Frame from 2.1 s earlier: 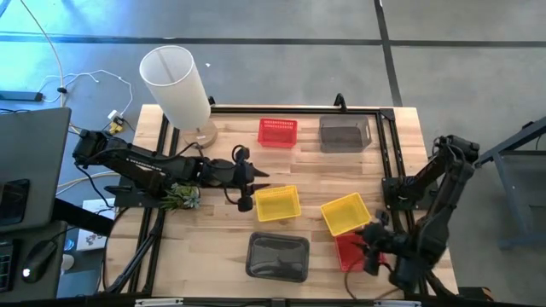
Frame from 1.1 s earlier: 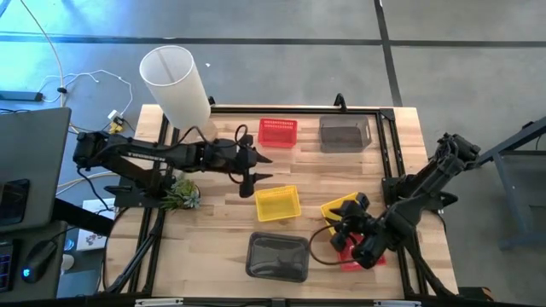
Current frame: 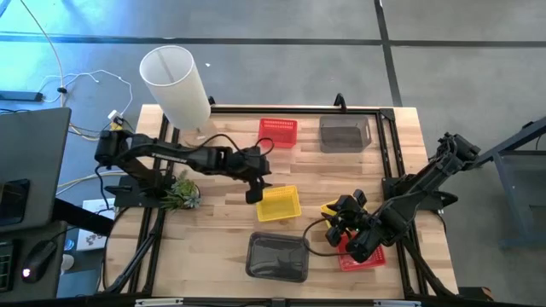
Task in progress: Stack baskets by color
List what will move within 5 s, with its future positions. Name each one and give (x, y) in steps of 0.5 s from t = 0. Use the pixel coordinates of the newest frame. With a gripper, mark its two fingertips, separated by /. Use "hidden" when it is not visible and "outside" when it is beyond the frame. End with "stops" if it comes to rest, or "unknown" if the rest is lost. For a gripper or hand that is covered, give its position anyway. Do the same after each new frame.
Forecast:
yellow plastic basket: (277, 203) (277, 203) (277, 203) (276, 202) (276, 202) (279, 198) (281, 189) (281, 182) (281, 180) stops
robot's left gripper: (271, 174)/(271, 185) (270, 182)/(270, 192) (268, 184)/(269, 194) (265, 186)/(266, 196) (266, 190)/(266, 192) (268, 188)/(268, 188) (269, 179)/(269, 179) (267, 169)/(267, 169) (270, 168)/(270, 168) (274, 166)/(274, 166) (274, 166)/(275, 168)
robot's right gripper: (322, 213)/(327, 207) (322, 213)/(327, 207) (322, 213)/(327, 207) (322, 214)/(326, 208) (321, 214)/(325, 208) (312, 209)/(316, 203) (304, 195)/(309, 189) (300, 176)/(305, 171) (299, 168)/(304, 164) (298, 170)/(303, 166) (305, 168)/(305, 168)

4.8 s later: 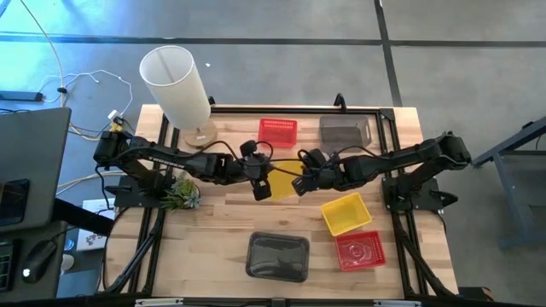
yellow plastic basket: (283, 179) (287, 181) (296, 184) (315, 184) (333, 187) (340, 193) (345, 200) (346, 207) (347, 213) stops
robot's left gripper: (274, 166)/(274, 166) (274, 164)/(275, 171) (276, 171)/(278, 180) stops
robot's right gripper: (302, 168)/(302, 168) (307, 168)/(307, 168) (315, 169)/(315, 169) (329, 169)/(329, 169) (349, 171)/(349, 171) (359, 175)/(359, 175) (356, 192)/(356, 192) (359, 201)/(359, 201) (361, 206)/(361, 206) (363, 204)/(363, 204) (360, 202)/(363, 201)

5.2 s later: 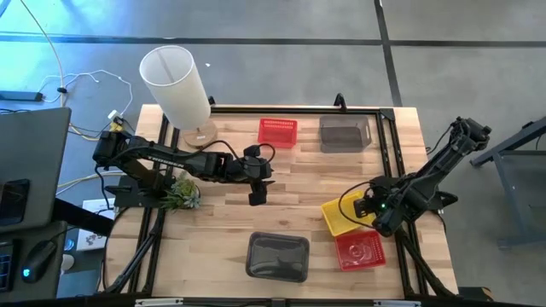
red plastic basket: (277, 133) (277, 133) (277, 133) (277, 133) (277, 133) (277, 133) (277, 133) (276, 132) (276, 131) (278, 135) (279, 144)
robot's left gripper: (273, 172)/(274, 181) (272, 163)/(273, 172) (270, 141)/(272, 150) (267, 119)/(268, 128) (261, 125)/(261, 133) (261, 134)/(260, 141) (262, 139)/(261, 146) (262, 138)/(261, 145) (262, 141)/(262, 141) (260, 141)/(260, 141) (264, 152)/(264, 152)
robot's right gripper: (359, 202)/(364, 201) (361, 195)/(365, 194) (355, 191)/(358, 189) (355, 191)/(358, 189) (353, 192)/(357, 190) (353, 192)/(357, 190) (353, 192)/(357, 190) (353, 192)/(357, 190) (353, 192)/(357, 191) (347, 192)/(350, 191) (335, 200)/(337, 197)

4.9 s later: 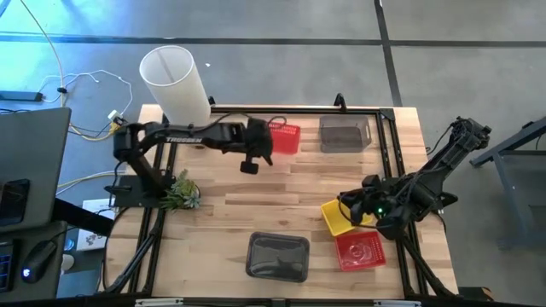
red plastic basket: (280, 138) (277, 168) (269, 183) (268, 183) (272, 179) (274, 176) (276, 177) (278, 179) (280, 182) (281, 180) (284, 184)
robot's left gripper: (263, 148)/(263, 148) (262, 176)/(262, 176) (249, 194)/(249, 194) (243, 191)/(243, 191) (253, 183)/(253, 183) (254, 181)/(254, 181) (256, 184)/(256, 184) (259, 188)/(259, 188) (261, 189)/(261, 189) (262, 187)/(261, 190) (263, 187)/(261, 195)
robot's right gripper: (337, 197)/(340, 195) (330, 209)/(331, 204) (321, 194)/(323, 186) (309, 167)/(312, 159) (305, 158)/(309, 150) (291, 167)/(295, 158) (287, 172)/(291, 164) (288, 172)/(292, 164) (292, 172)/(293, 169) (292, 171)/(293, 171) (298, 176)/(298, 176)

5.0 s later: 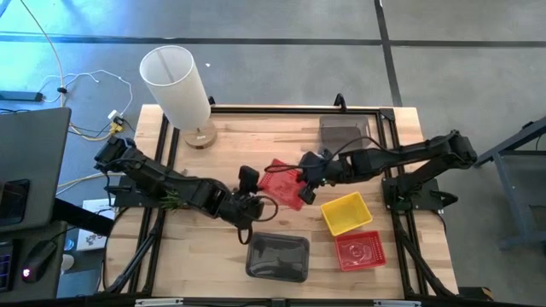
red plastic basket: (284, 184) (300, 197) (324, 207) (356, 230) (366, 246) (364, 248) (361, 249) (357, 252) stops
robot's right gripper: (298, 176)/(298, 176) (314, 187)/(314, 187) (335, 196)/(335, 196) (360, 217)/(360, 217) (367, 230)/(367, 230) (364, 233)/(364, 233) (362, 234)/(362, 234) (359, 237)/(359, 237) (358, 238)/(358, 234) (352, 229)/(353, 224) (348, 211)/(350, 207)

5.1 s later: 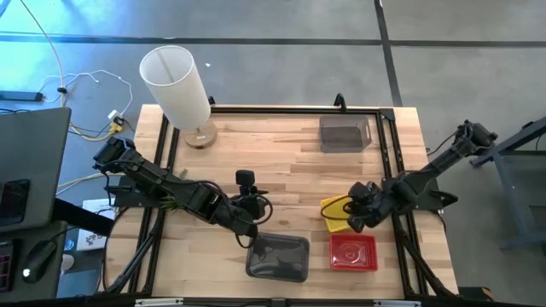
robot's left gripper: (268, 192)/(268, 200) (268, 193)/(268, 201) (268, 195)/(268, 203) (264, 194)/(264, 202) (256, 182)/(256, 190) (250, 172)/(251, 180) (243, 175)/(244, 182) (243, 166)/(244, 174) stops
robot's right gripper: (346, 211)/(348, 207) (333, 212)/(335, 208) (326, 205)/(329, 202) (326, 198)/(330, 195) (325, 196)/(328, 192) (328, 171)/(332, 167) (334, 160)/(338, 156) (339, 152)/(341, 148) (342, 151)/(344, 146) stops

